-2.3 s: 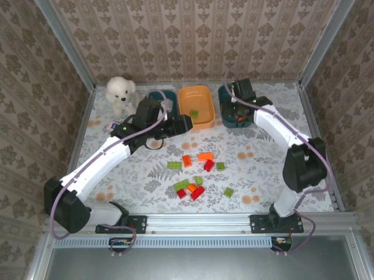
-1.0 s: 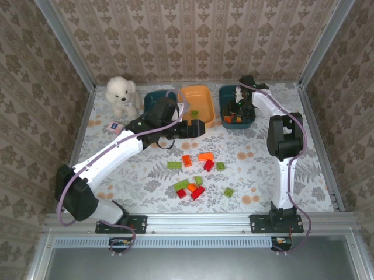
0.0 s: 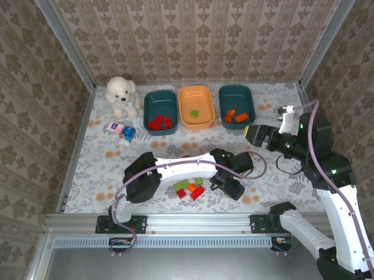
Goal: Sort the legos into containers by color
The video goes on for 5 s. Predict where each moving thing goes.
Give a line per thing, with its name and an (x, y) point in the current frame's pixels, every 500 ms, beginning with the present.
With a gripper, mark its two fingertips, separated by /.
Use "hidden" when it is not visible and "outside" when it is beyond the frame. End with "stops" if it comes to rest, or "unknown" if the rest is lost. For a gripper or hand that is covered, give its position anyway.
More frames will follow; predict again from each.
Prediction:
small green lego brick: (228, 192) (228, 192) (228, 192) hidden hidden hidden (195, 120) stops
robot's left gripper: (221, 185)/(234, 195) (222, 190)/(236, 198) (222, 192)/(230, 196) (219, 180)/(225, 183) (195, 123)/(201, 123) (193, 113)/(198, 112) (192, 120)/(197, 119) (190, 121)/(199, 120) (189, 112)/(200, 110) (148, 122)/(159, 115) (135, 155)/(146, 148)
robot's right gripper: (246, 130)/(259, 132) (245, 129)/(257, 131) (245, 128)/(257, 129) (250, 119)/(261, 119) (239, 117)/(250, 119) (222, 118)/(234, 122) (221, 119)/(234, 123) (221, 120)/(233, 124) (219, 125)/(233, 125) (189, 157)/(202, 151) (184, 167)/(195, 162)

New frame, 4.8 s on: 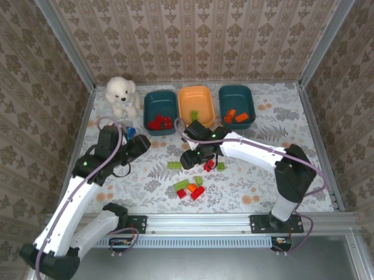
orange rectangular lego brick: hidden (187, 160) (187, 160) (201, 144) (219, 123) (234, 106) stops
robot's left gripper: (136, 150)/(147, 142) (134, 157)/(144, 150) (136, 157)/(146, 150) (138, 155)/(147, 147) (153, 149)/(163, 143) (184, 126)/(195, 121) (186, 123)/(196, 119) (188, 123)/(198, 119) (188, 127)/(199, 124) (178, 148)/(190, 145) (218, 157)/(230, 160)
robot's right gripper: (185, 165)/(197, 159) (181, 161)/(193, 157) (182, 161)/(192, 158) (185, 160)/(192, 158) (193, 138)/(198, 137) (233, 100)/(239, 101) (237, 102)/(242, 104) (233, 104)/(241, 107) (230, 91)/(240, 93) (217, 126)/(229, 126) (241, 140)/(253, 139)

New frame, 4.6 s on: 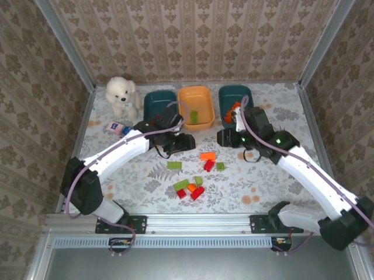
small green lego brick: (220, 166) (220, 166) (220, 166) (220, 166) hidden hidden hidden hidden hidden (208, 121) (208, 121)
robot's left gripper: (180, 150)/(192, 147) (221, 160)/(234, 165) (218, 159)/(227, 172) (218, 160)/(225, 173) (217, 162)/(223, 172) (218, 166)/(222, 173) (213, 152)/(217, 156) (198, 110)/(204, 111) (200, 121)/(206, 121) (198, 118)/(210, 118) (187, 102)/(201, 99)
robot's right gripper: (219, 136)/(230, 135) (246, 139)/(258, 138) (260, 143)/(274, 144) (258, 142)/(272, 143) (257, 141)/(271, 142) (256, 140)/(270, 141) (255, 140)/(269, 141) (236, 133)/(249, 133) (234, 132)/(248, 132) (232, 131)/(246, 131) (221, 139)/(234, 137)

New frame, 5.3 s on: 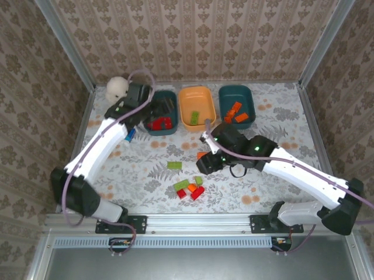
long orange lego piece: (205, 156) (205, 156) (205, 156) (204, 156) (216, 132) (227, 108) (228, 100) stops
robot's left gripper: (156, 114)/(169, 107) (136, 154)/(149, 145) (138, 157)/(150, 149) (139, 157)/(152, 148) (146, 155)/(159, 148) (175, 142)/(189, 139) (179, 134)/(193, 132) (176, 131)/(191, 128) (175, 134)/(189, 132) (183, 140)/(197, 141) (203, 159)/(216, 166)
robot's right gripper: (200, 165)/(211, 158) (196, 158)/(216, 153) (195, 155)/(216, 154) (197, 154)/(213, 154) (200, 149)/(212, 149) (223, 101)/(235, 106) (228, 94)/(235, 102) (226, 97)/(232, 106) (224, 85)/(234, 97) (226, 84)/(237, 94) (238, 145)/(252, 148)

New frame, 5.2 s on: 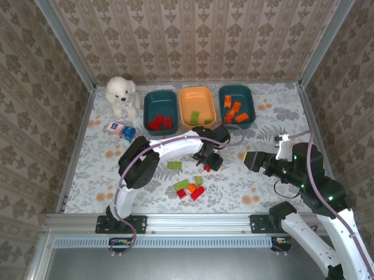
red lego brick: (209, 166) (207, 167) (180, 115) (162, 108) (155, 111) (154, 115) stops
robot's left gripper: (202, 161)/(214, 167) (205, 165)/(211, 168) (178, 113)/(184, 113) (159, 108)/(165, 107) (152, 110)/(158, 110) (148, 114)/(160, 113) (142, 101)/(158, 95) (131, 150)/(144, 139) (125, 165)/(138, 155) (125, 169)/(137, 158) (130, 166)/(142, 156)
robot's right gripper: (243, 155)/(257, 157) (241, 157)/(254, 159) (225, 155)/(237, 154) (208, 149)/(220, 146) (208, 147)/(221, 145) (206, 147)/(220, 145) (187, 163)/(200, 153) (176, 167)/(183, 154) (172, 171)/(177, 158) (174, 168)/(176, 162) (176, 152)/(179, 148)

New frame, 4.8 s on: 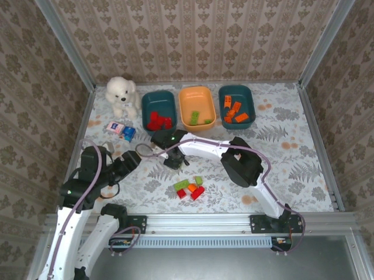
long green lego brick: (175, 165) hidden (202, 114) (204, 116) (205, 117) (205, 117) hidden (205, 117) stops
small green lego brick: (198, 180) (198, 180) (198, 180) (198, 180) (198, 180) (198, 180) (198, 180) (198, 180) (199, 181) (199, 152) (199, 120)
robot's left gripper: (126, 168)/(138, 158) (142, 158)/(155, 150) (153, 153)/(166, 147) (153, 150)/(167, 144) (154, 146)/(168, 140) (155, 146)/(169, 141) (173, 167)/(187, 168) (195, 176)/(208, 176) (195, 181)/(205, 181) (201, 171)/(205, 170) (195, 107)/(198, 106)
robot's right gripper: (174, 164)/(176, 159) (190, 121)/(194, 118) (200, 113)/(205, 112) (200, 116)/(208, 115) (195, 105)/(205, 104) (199, 108)/(204, 108) (209, 132)/(218, 130) (221, 164)/(229, 161) (224, 169)/(231, 166) (224, 169)/(232, 166) (222, 160)/(230, 157)

